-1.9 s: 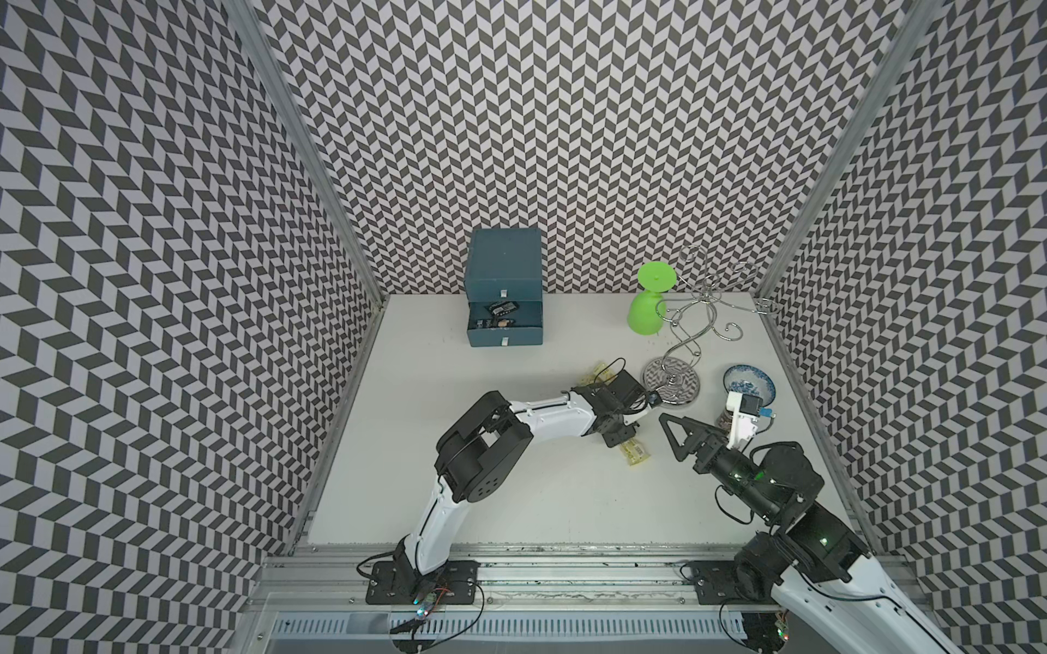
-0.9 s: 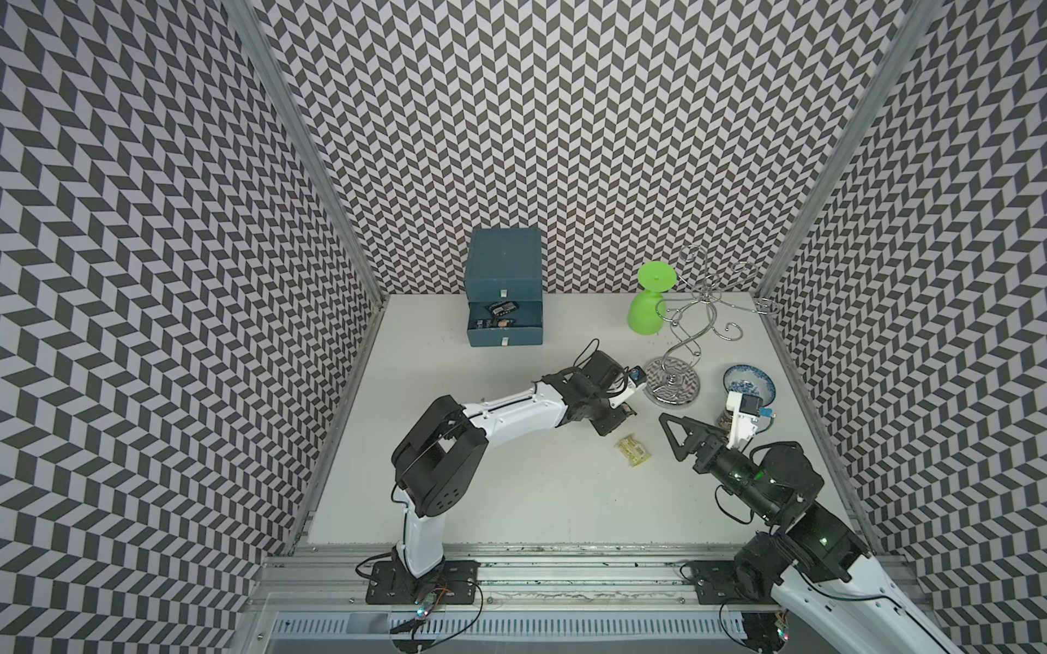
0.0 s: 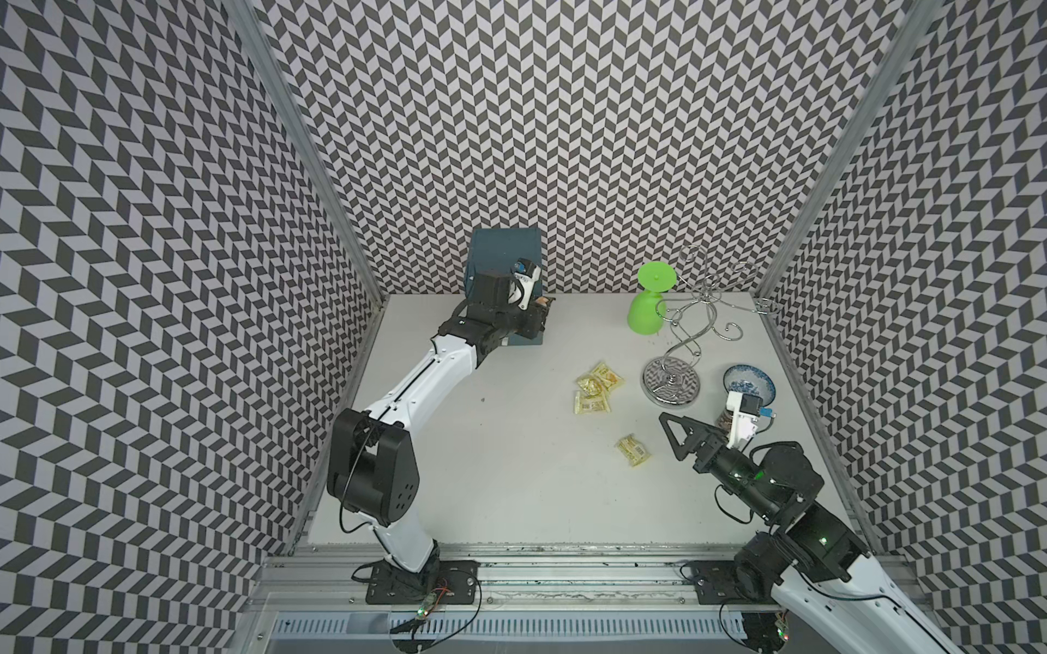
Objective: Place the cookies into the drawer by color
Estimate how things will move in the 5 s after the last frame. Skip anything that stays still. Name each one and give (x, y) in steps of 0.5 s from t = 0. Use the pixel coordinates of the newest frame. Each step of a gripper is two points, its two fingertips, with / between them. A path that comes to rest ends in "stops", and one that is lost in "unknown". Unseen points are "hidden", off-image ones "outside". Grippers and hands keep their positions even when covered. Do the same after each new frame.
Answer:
dark cookie packet: (545, 302) hidden hidden hidden (504, 322) (504, 322) (504, 318) hidden hidden hidden hidden
robot's left gripper: (534, 306)/(548, 311) (505, 306)/(519, 306) (504, 310)/(520, 309) (500, 314)/(517, 313) (489, 356)/(497, 348) (503, 357)/(506, 346) (505, 342)/(507, 332) (506, 330)/(507, 322) (503, 322)/(503, 314) stops

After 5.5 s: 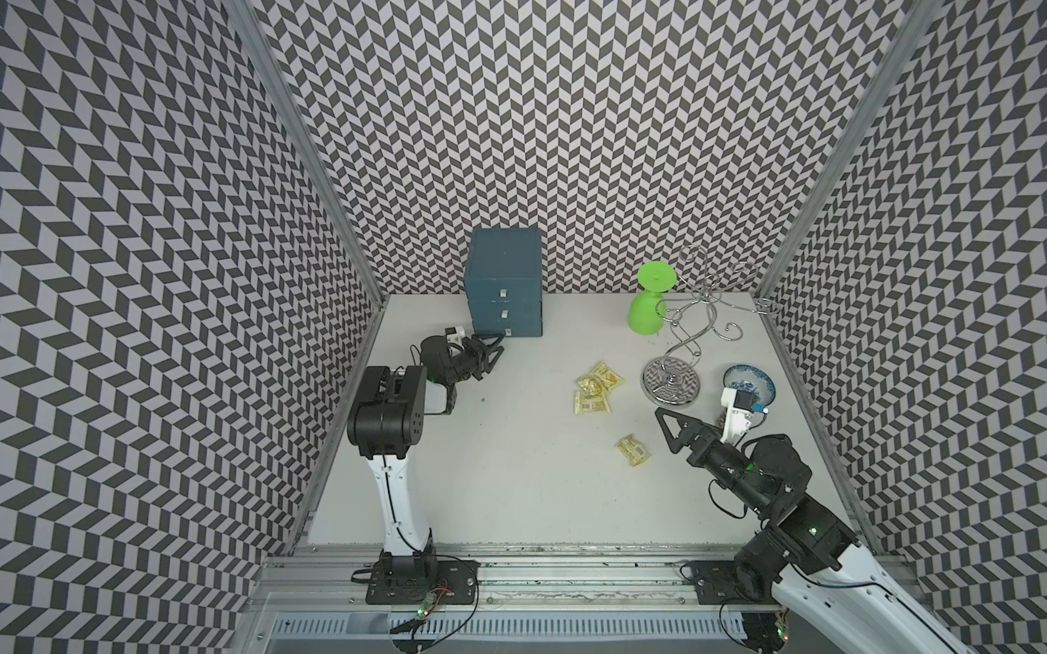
teal drawer: (507, 327) (507, 327) (507, 327) (508, 328) (510, 333) (511, 344) stops
robot's left gripper: (504, 347)/(504, 335) (511, 353)/(512, 335) (511, 338)/(511, 329) (512, 331)/(512, 330) (513, 342)/(513, 342) (513, 368)/(513, 367) (513, 387)/(516, 376) (502, 362)/(512, 353) (571, 353)/(591, 359) (601, 414)/(645, 417) (616, 435)/(658, 435)
robot's right gripper: (657, 410)/(678, 418) (655, 410)/(677, 418) (653, 410)/(676, 419) (657, 409)/(679, 418) (658, 409)/(679, 418) (662, 409)/(681, 417) (661, 409)/(681, 417) (661, 410)/(681, 418) (662, 409)/(682, 417) (700, 403)/(723, 423) (705, 410)/(729, 429)

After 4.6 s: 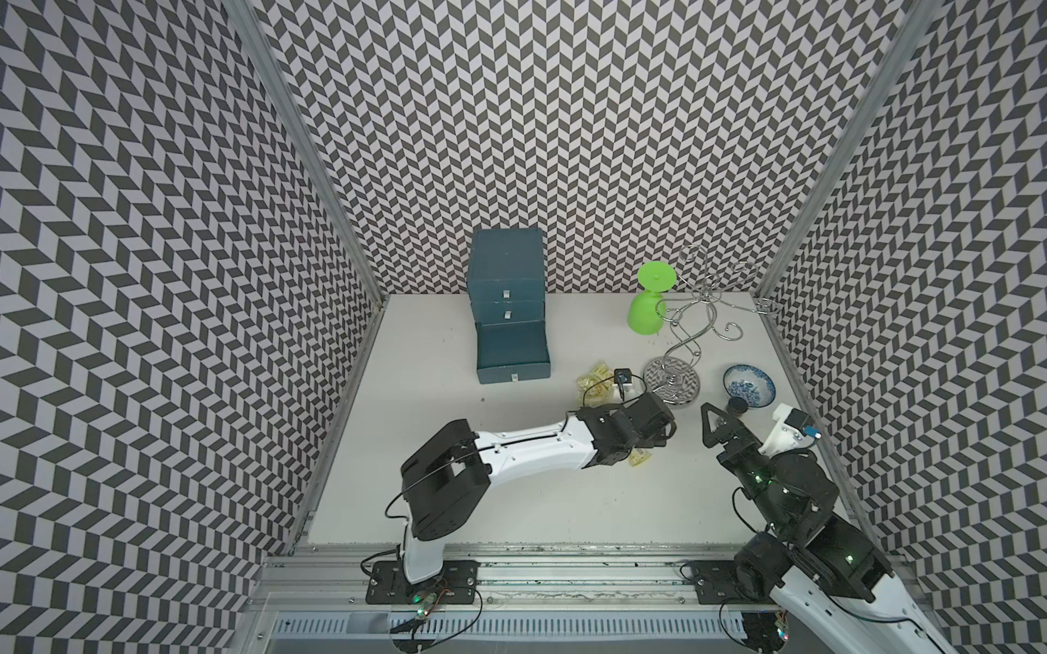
yellow cookie packet: (633, 450) (633, 450) (633, 450) hidden hidden hidden hidden hidden hidden (504, 358) (504, 358)
robot's left gripper: (612, 420)/(656, 421) (616, 440)/(657, 440) (614, 447)/(643, 447) (620, 450)/(633, 451) (612, 428)/(627, 429) (548, 354)/(562, 349) (499, 337)/(512, 331) (495, 351)/(508, 346) (494, 355)/(511, 348) (478, 315)/(498, 305) (464, 365)/(503, 360)
robot's right gripper: (704, 405)/(727, 426) (705, 411)/(730, 429) (704, 413)/(730, 429) (700, 412)/(727, 429) (690, 404)/(716, 421) (671, 403)/(694, 411) (658, 402)/(681, 409) (666, 403)/(687, 410) (673, 405)/(694, 413) (621, 394)/(652, 401) (581, 398)/(619, 399)

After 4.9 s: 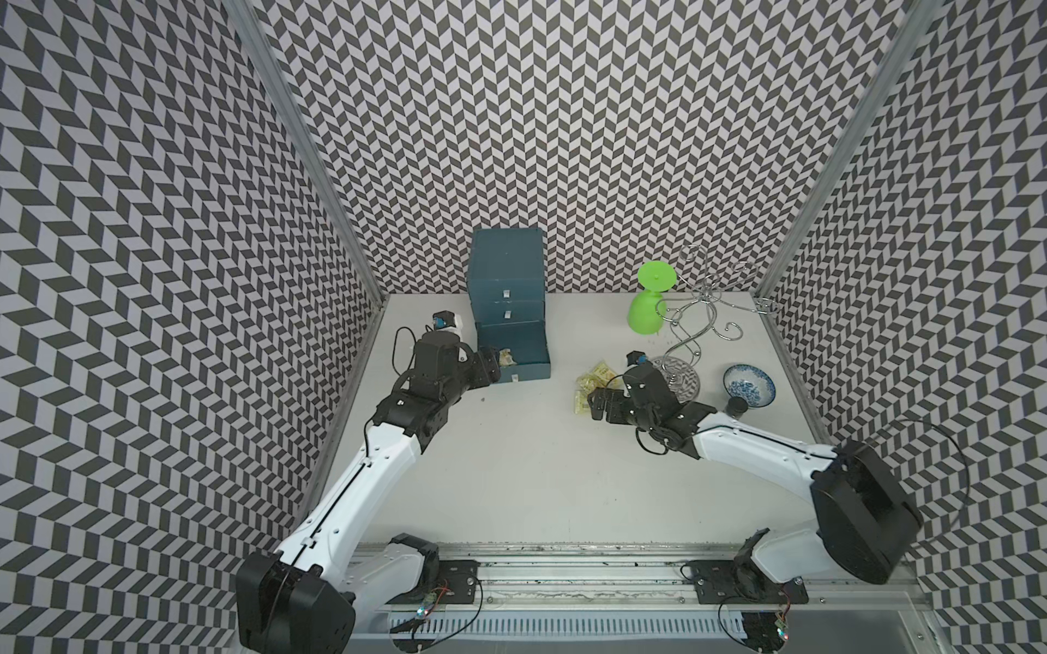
yellow cookie packet: (592, 402) (592, 402) hidden (589, 402) (571, 377) (535, 340) (522, 342) stops
robot's left gripper: (466, 359)/(497, 352) (464, 367)/(503, 362) (459, 366)/(498, 360) (456, 365)/(493, 359) (451, 366)/(488, 359) (446, 366)/(481, 357) stops
robot's right gripper: (589, 396)/(626, 400) (576, 401)/(614, 401) (578, 403)/(603, 403) (581, 405)/(599, 405) (567, 378)/(585, 378) (537, 344)/(555, 344) (519, 338)/(537, 337) (513, 343)/(537, 341) (528, 332)/(552, 329) (561, 358)/(588, 352) (574, 378)/(605, 372)

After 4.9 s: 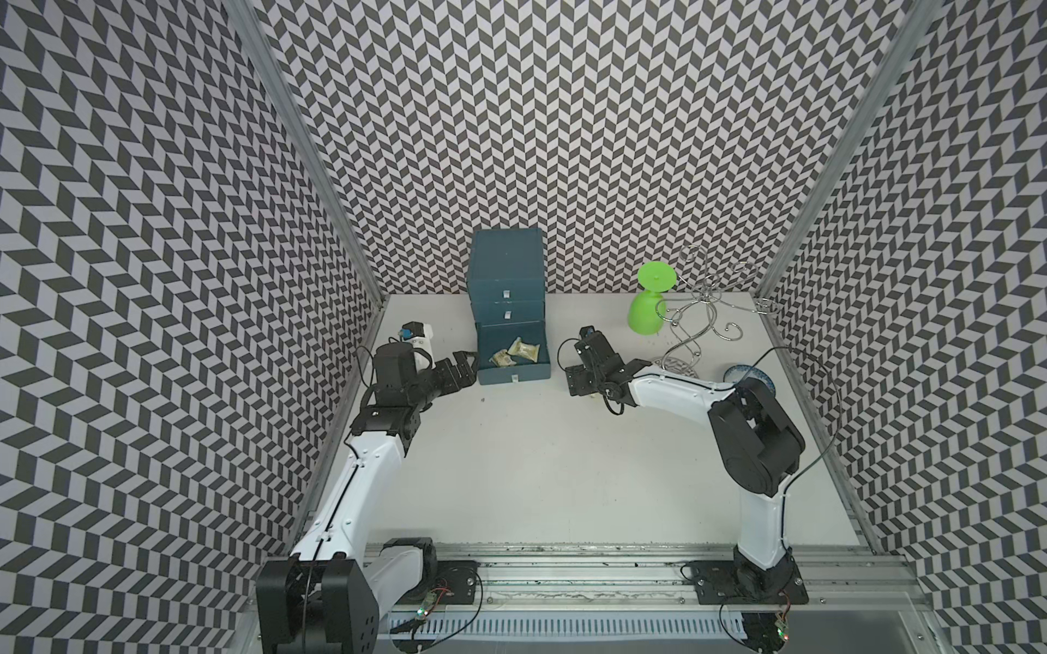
robot's right gripper: (571, 374)/(603, 367) (575, 383)/(604, 377) (579, 387)/(600, 382) (574, 384)/(596, 378) (574, 394)/(597, 387) (576, 393)/(590, 390) (573, 373)/(587, 370) (542, 321)/(556, 319) (559, 362)/(585, 363) (553, 351)/(578, 363) (564, 366)/(585, 374)

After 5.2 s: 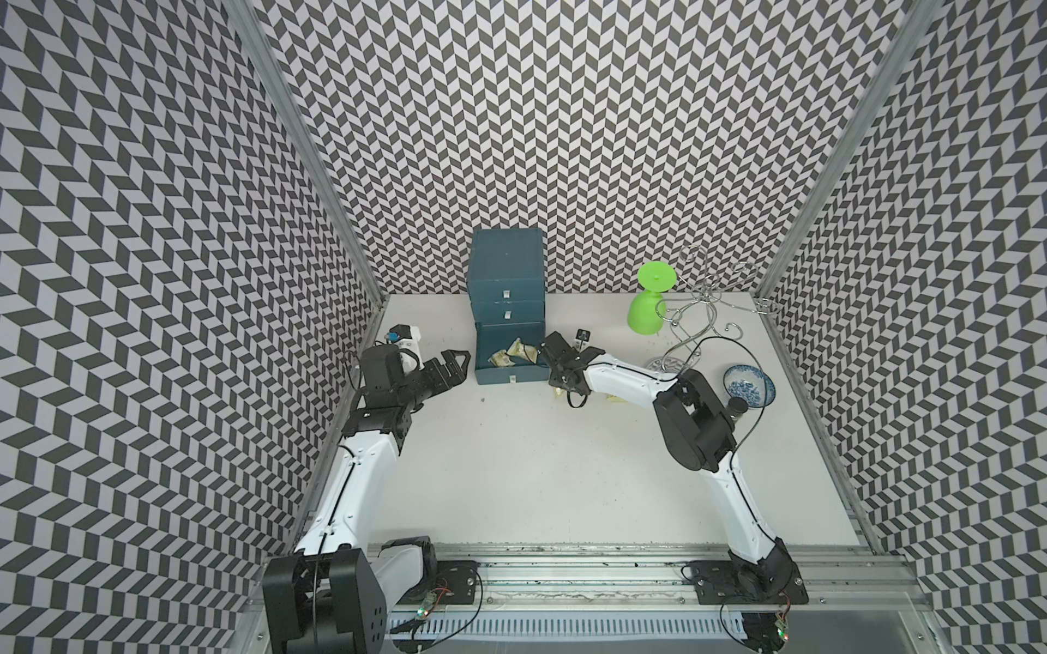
yellow cookie packet: (563, 387) (571, 397) (572, 395) (573, 392) (540, 356) (522, 348) stops
robot's right gripper: (563, 374)/(582, 379) (578, 386)/(591, 389) (581, 388)/(588, 389) (575, 374)/(580, 374) (542, 312)/(547, 313) (525, 334)/(529, 334) (520, 342)/(530, 342) (537, 324)/(549, 324) (590, 364)/(606, 361) (595, 382)/(629, 376) (597, 389)/(628, 385)

